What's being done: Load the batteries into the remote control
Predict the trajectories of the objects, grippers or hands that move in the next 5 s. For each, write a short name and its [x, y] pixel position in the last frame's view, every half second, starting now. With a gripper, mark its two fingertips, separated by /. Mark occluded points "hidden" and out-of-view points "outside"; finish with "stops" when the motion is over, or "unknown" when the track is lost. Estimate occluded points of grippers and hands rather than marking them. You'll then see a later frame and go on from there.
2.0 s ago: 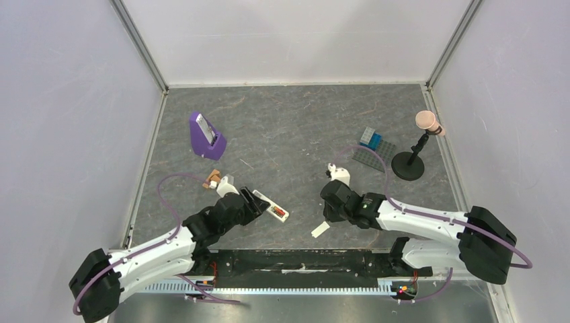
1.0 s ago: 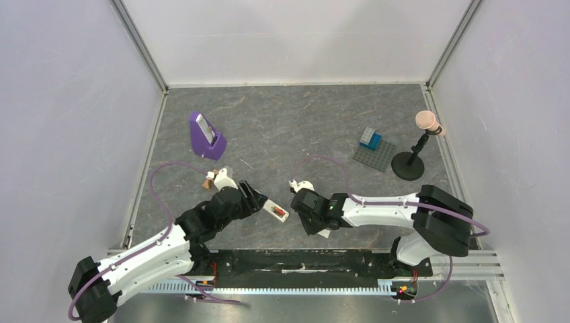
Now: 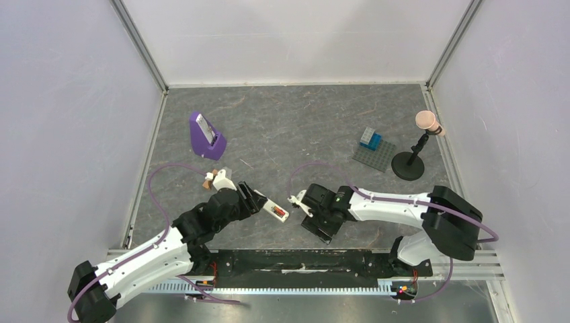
white battery cover: hidden [319, 231] [317, 229] [311, 220] [301, 216] [298, 215] [297, 214] [296, 209] [296, 215] stops
robot's left gripper: [254, 203]/[265, 198] [254, 204]/[265, 199] [262, 205]/[273, 200] [273, 204]/[283, 201] [285, 208]/[295, 205] [292, 207]/[296, 206] [294, 208]/[294, 208] [290, 203]/[290, 203] [291, 212]/[291, 212] stops
robot's right gripper: [323, 240]/[331, 227] [326, 237]/[330, 231] [325, 233]/[328, 229] [319, 225]/[322, 221] [307, 222]/[311, 218] [302, 220]/[306, 216] [300, 219]/[306, 213] [304, 209]/[312, 193] [299, 221]/[301, 205] [297, 222]/[297, 212] [297, 217]/[297, 216]

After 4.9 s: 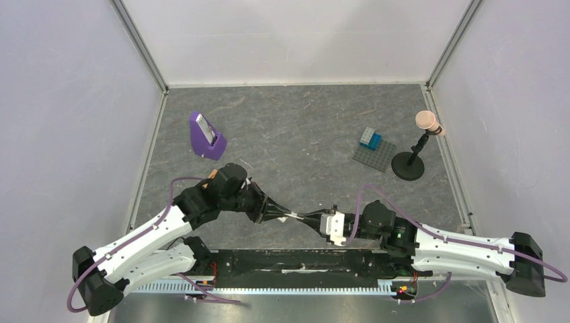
white battery cover: [295, 216] [294, 219] [293, 222] [285, 218] [279, 214] stops
robot's left gripper: [289, 212]/[289, 212] [277, 220]/[285, 202] [248, 198]/[264, 190] [252, 200]/[265, 193] [254, 197]/[263, 191] [256, 200]/[265, 194] [258, 202]/[267, 197] [260, 205]/[268, 199] [261, 208]/[269, 203] stops
robot's right gripper: [297, 217]/[297, 216] [299, 213]/[299, 213] [296, 223]/[296, 223] [284, 213]/[284, 214] [281, 208]/[281, 208] [282, 207]/[282, 207] [283, 209]/[283, 209] [283, 213]/[283, 213] [284, 214]/[284, 214] stops

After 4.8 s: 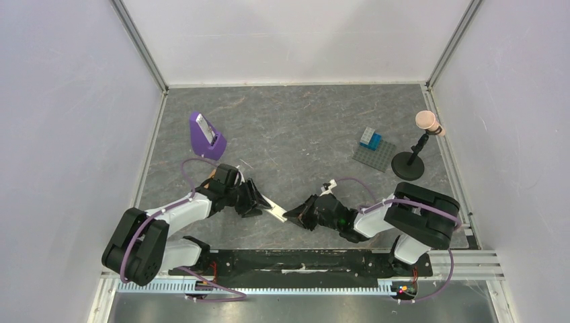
white battery cover: [279, 214] [279, 214] [279, 213] [280, 213] [282, 219] [286, 226] [289, 230] hidden hidden hidden hidden
robot's right gripper: [285, 216]/[285, 216] [284, 217]/[285, 218] [282, 217]/[284, 220] [280, 215]/[286, 222] [282, 215]/[289, 223] [286, 219]/[294, 226] [284, 214]/[297, 219] [288, 225]/[302, 221] [279, 227]/[293, 221] [284, 230]/[291, 226] [288, 229]/[293, 226]

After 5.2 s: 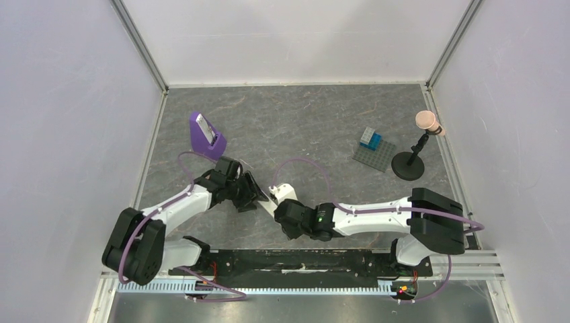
robot's left gripper: [257, 206]/[267, 199] [244, 190]/[254, 184] [247, 191]/[250, 189] [253, 199]/[255, 198] [246, 190]/[250, 188] [263, 195]/[271, 193] [280, 210]/[286, 211] [283, 213]/[283, 213] stops
robot's right gripper: [285, 228]/[289, 225] [270, 236]/[275, 232] [274, 224]/[279, 221] [277, 223]/[282, 220] [276, 218]/[280, 214] [277, 214]/[280, 209] [279, 218]/[281, 212] [280, 219]/[282, 213] [284, 230]/[289, 210] [284, 230]/[288, 211] [283, 226]/[286, 211]

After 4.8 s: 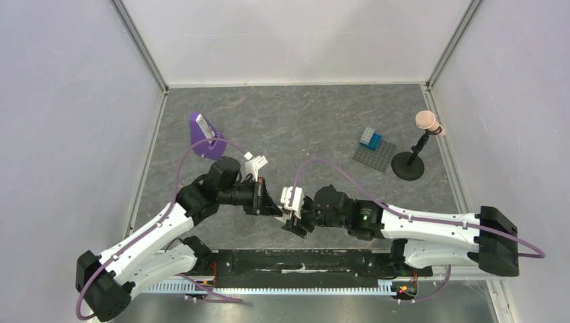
robot's left gripper: [282, 213]/[282, 213] [282, 213]/[282, 213] [276, 212]/[284, 213] [261, 201]/[270, 200] [247, 197]/[255, 192] [242, 192]/[249, 187] [260, 201]/[266, 195] [277, 205]/[281, 204] [282, 207]/[282, 207] [263, 198]/[265, 197] [222, 181]/[236, 171]
robot's right gripper: [282, 227]/[285, 209] [283, 223]/[285, 215] [288, 221]/[289, 214] [294, 226]/[295, 219] [295, 222]/[296, 215] [294, 218]/[295, 212] [289, 218]/[289, 211] [287, 220]/[288, 213] [285, 221]/[286, 210] [301, 226]/[310, 212] [282, 214]/[298, 214]

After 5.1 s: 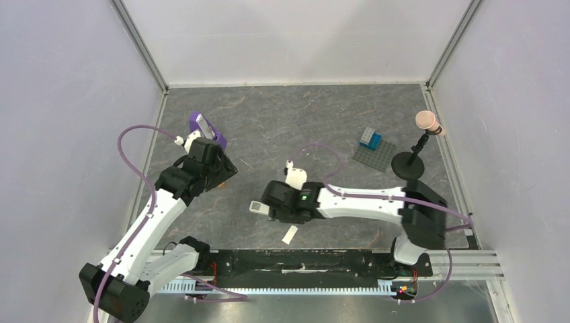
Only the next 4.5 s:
robot's left gripper: [219, 178]/[234, 168] [217, 176]/[231, 166] [219, 178]/[234, 169] [217, 178]/[231, 168] [218, 179]/[232, 170] [239, 188]/[251, 181] [266, 195]/[277, 190] [276, 194]/[286, 190] [284, 203]/[293, 201] [287, 207]/[293, 206]
robot's right gripper: [273, 216]/[290, 217] [284, 231]/[299, 236] [287, 231]/[300, 237] [287, 234]/[296, 238] [289, 233]/[294, 236] [296, 220]/[302, 223] [303, 207]/[308, 207] [303, 211]/[308, 208] [296, 216]/[299, 212] [294, 218]/[297, 214]

